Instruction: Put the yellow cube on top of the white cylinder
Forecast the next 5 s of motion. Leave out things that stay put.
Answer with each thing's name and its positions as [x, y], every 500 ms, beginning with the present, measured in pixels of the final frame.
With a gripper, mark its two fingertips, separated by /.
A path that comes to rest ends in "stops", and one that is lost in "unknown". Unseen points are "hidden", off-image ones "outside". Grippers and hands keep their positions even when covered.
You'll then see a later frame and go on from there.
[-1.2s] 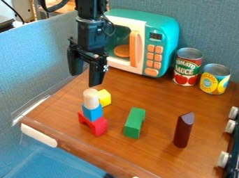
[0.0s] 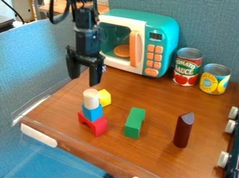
yellow cube: [102, 98] [102, 98] [102, 98] [102, 98] [100, 96] [100, 88] [100, 80] [101, 71] [111, 54] [82, 53] [83, 70]
black robot gripper: [75, 77]/[94, 85] [78, 85]/[97, 92] [81, 92]/[99, 99] [84, 92]/[101, 99] [87, 92]/[103, 100] [88, 86]/[103, 92] [89, 80]/[104, 84] [92, 71]/[106, 74] [100, 54]/[116, 58] [71, 52]/[88, 56] [73, 67]/[89, 74]

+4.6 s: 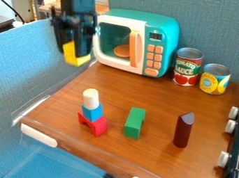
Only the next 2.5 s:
yellow cube: [77, 53] [85, 74] [92, 87] [89, 83] [88, 85] [88, 86]
black robot gripper: [65, 51]/[83, 56] [75, 71]/[90, 78] [82, 84]/[96, 92] [79, 81]/[94, 88] [78, 82]/[93, 89] [77, 84]/[93, 90]

